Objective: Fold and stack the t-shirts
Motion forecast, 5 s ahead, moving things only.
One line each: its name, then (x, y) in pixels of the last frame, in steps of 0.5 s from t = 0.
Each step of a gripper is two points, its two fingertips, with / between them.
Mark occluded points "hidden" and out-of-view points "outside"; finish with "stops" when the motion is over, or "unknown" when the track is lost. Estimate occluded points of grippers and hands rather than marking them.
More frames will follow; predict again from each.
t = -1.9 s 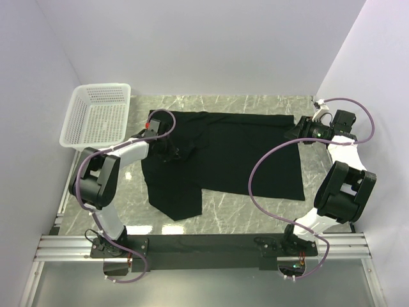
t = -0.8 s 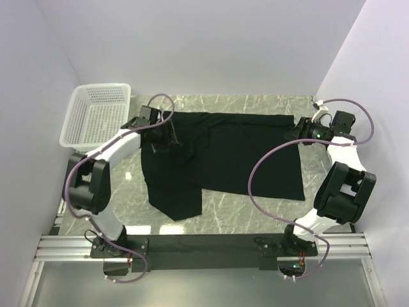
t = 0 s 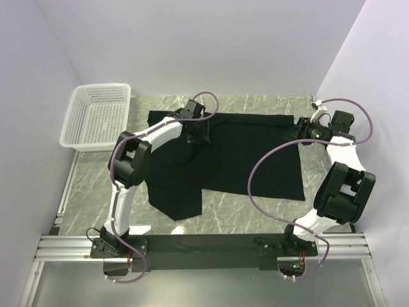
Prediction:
robot's left gripper: (201, 143)/(210, 143) (203, 144)/(210, 143) (206, 145)/(207, 145) (209, 143)/(209, 143) (215, 143)/(215, 143) (207, 149)/(215, 149) (160, 118)/(175, 112) (147, 121)/(159, 112) (147, 122)/(158, 114) (147, 123)/(158, 114) (149, 114)/(158, 107)
robot's right gripper: (283, 136)/(291, 135) (283, 136)/(290, 135) (283, 136)/(290, 135) (283, 136)/(290, 135) (283, 136)/(290, 135) (283, 136)/(291, 135) (289, 126)/(298, 127) (292, 116)/(300, 117) (287, 126)/(294, 124) (290, 129)/(290, 129) (291, 132)/(291, 132)

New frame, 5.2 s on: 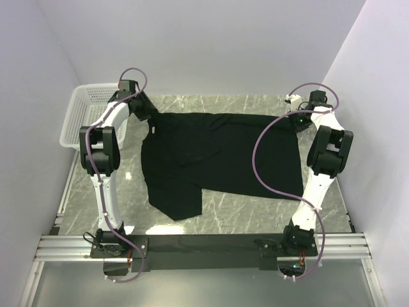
robot's left gripper: (152, 117)/(158, 111) (155, 122)/(160, 118) (156, 119)/(157, 118) (154, 119)/(154, 119) (153, 119)/(153, 119) (153, 118)/(153, 117) (152, 116)/(156, 112) (153, 113)/(157, 109) (154, 111)/(156, 109) (155, 110)/(156, 109) (156, 108)/(156, 108)
robot's right gripper: (291, 131)/(291, 131) (291, 131)/(291, 131) (292, 131)/(292, 131) (295, 130)/(295, 130) (299, 129)/(299, 129) (297, 135)/(300, 133) (300, 128)/(306, 126) (294, 121)/(301, 122) (296, 115)/(303, 117) (293, 121)/(299, 122) (292, 122)/(294, 122)

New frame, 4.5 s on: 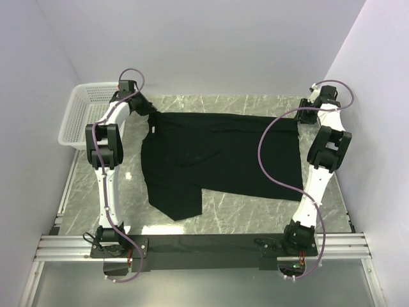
robot's left gripper: (155, 110)/(156, 109) (156, 108)/(156, 108) (151, 114)/(155, 109) (149, 117)/(154, 112) (152, 113)/(152, 113) (152, 111)/(152, 111) (152, 110)/(152, 110) (151, 109)/(155, 105) (149, 106)/(155, 101) (146, 111)/(153, 106) (147, 117)/(154, 112)
robot's right gripper: (293, 121)/(299, 122) (292, 122)/(294, 122) (293, 122)/(293, 122) (293, 122)/(293, 122) (293, 122)/(293, 122) (295, 122)/(295, 122) (299, 118)/(299, 118) (299, 112)/(303, 113) (299, 110)/(305, 110) (293, 127)/(298, 125) (291, 128)/(295, 126)

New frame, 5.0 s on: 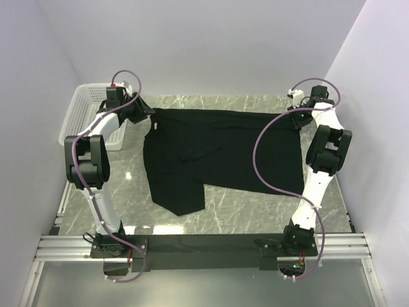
robot's left gripper: (147, 117)/(154, 112) (147, 121)/(154, 115) (148, 121)/(154, 116) (148, 121)/(155, 116) (150, 125)/(156, 120) (161, 150)/(169, 146) (148, 170)/(156, 164) (167, 164)/(174, 159) (180, 161)/(188, 157) (183, 160)/(189, 157) (187, 160)/(187, 160)
robot's right gripper: (291, 128)/(295, 126) (294, 129)/(297, 127) (295, 135)/(295, 135) (292, 133)/(298, 130) (284, 118)/(289, 117) (281, 140)/(285, 138) (284, 172)/(288, 167) (282, 182)/(286, 177) (282, 179)/(285, 174) stops

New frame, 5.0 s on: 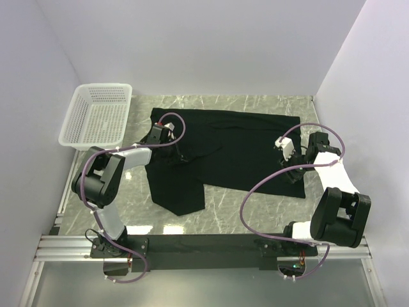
robot's left gripper: (187, 160)/(187, 160) (186, 160)/(186, 160) (176, 163)/(184, 160) (132, 159)/(149, 149) (142, 181)/(153, 171) (151, 172)/(152, 171) (151, 171)/(151, 171) (153, 170)/(153, 170) (152, 169)/(152, 169) (151, 168)/(151, 168) (151, 155)/(151, 155)
robot's right gripper: (281, 179)/(285, 174) (281, 179)/(285, 174) (281, 178)/(285, 174) (283, 182)/(285, 174) (281, 189)/(282, 181) (282, 189)/(283, 181) (282, 194)/(282, 186) (291, 198)/(291, 190) (295, 198)/(295, 195) (299, 186)/(299, 186) (298, 173)/(298, 173)

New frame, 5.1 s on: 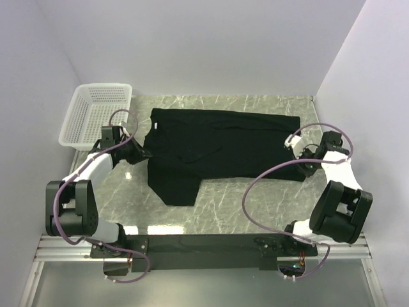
black t-shirt: (217, 150) (219, 145) (219, 141) (220, 138) (220, 137) (220, 137) (220, 137) (220, 137) (220, 137) (221, 138) (222, 145)
robot's left gripper: (151, 155)/(151, 155) (152, 147)/(152, 147) (155, 138)/(155, 138) (156, 131)/(156, 131) (156, 128)/(156, 128) (156, 129)/(156, 129) (156, 129)/(156, 129) (156, 129)/(156, 129) (156, 129)/(156, 129) (153, 140)/(153, 140) (152, 167)/(152, 167)
robot's right gripper: (298, 170)/(298, 170) (298, 159)/(298, 159) (297, 151)/(297, 151) (297, 148)/(297, 148) (296, 141)/(296, 141) (294, 142)/(294, 142) (294, 142)/(294, 142) (294, 142)/(294, 142) (294, 142)/(294, 142) (302, 147)/(302, 147) (296, 174)/(296, 174)

